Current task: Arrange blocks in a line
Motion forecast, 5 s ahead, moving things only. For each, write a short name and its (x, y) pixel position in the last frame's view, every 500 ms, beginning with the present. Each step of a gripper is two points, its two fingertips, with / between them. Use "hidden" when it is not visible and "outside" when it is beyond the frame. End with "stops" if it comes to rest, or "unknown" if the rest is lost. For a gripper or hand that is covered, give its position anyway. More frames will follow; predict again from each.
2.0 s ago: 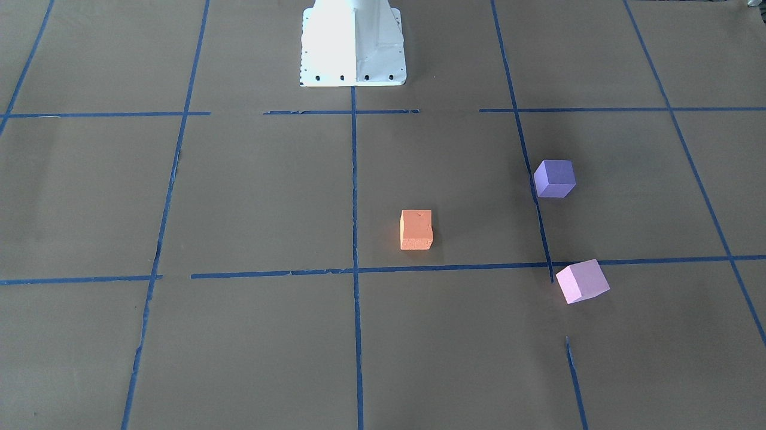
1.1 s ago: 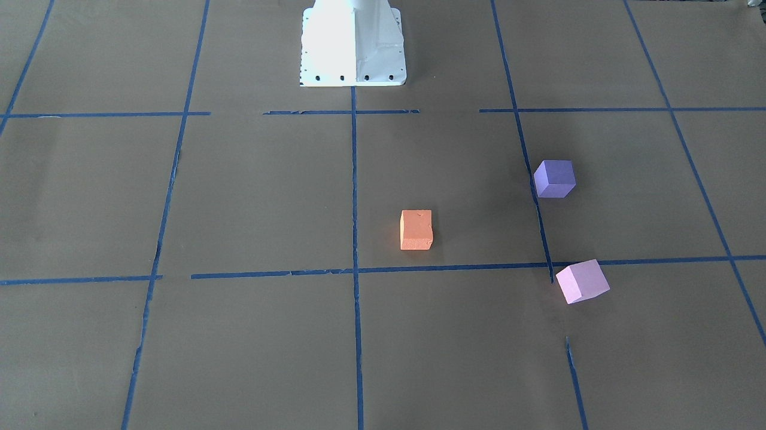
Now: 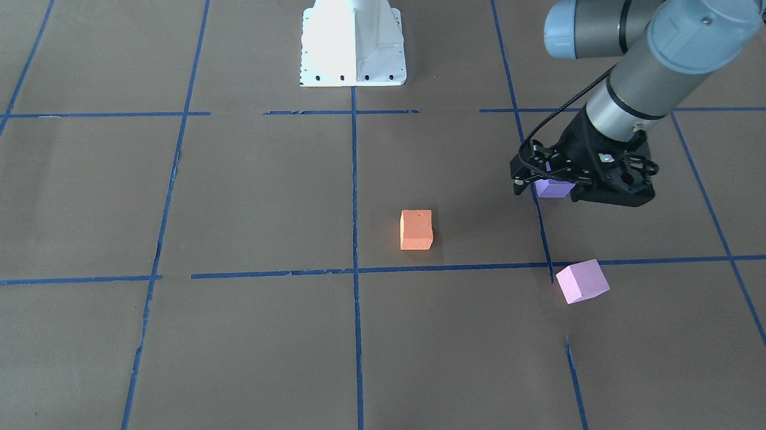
orange block: (416, 229) (416, 229) (416, 229) (416, 229) (416, 229) (416, 229) (416, 229) (415, 221) (435, 214) (480, 213) (525, 212)
robot's left gripper: (575, 198)/(522, 191) (481, 195)/(431, 194) (445, 214)/(400, 215) (437, 219)/(394, 220) (436, 224)/(393, 225) (432, 226)/(391, 227) (431, 230)/(391, 231) (422, 234)/(397, 235) (430, 193)/(402, 194) (488, 184)/(462, 185) (545, 203)/(520, 203)

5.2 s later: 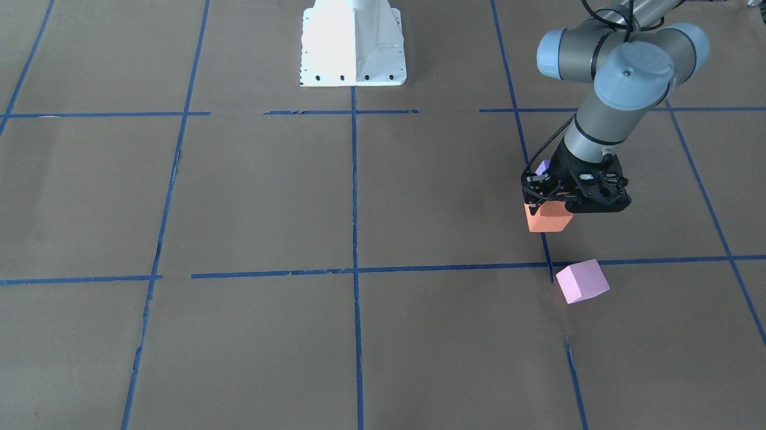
orange block: (547, 211) (560, 216) (565, 219) (570, 221) (573, 223) (570, 222) stops
robot's left gripper: (557, 212)/(531, 212) (574, 220)/(549, 221) (583, 231)/(558, 233) (585, 229)/(561, 231) (582, 227)/(559, 228) (578, 224)/(555, 225) (580, 223)/(553, 224) (586, 221)/(546, 222) (612, 218)/(566, 217) (744, 215)/(681, 201) outside

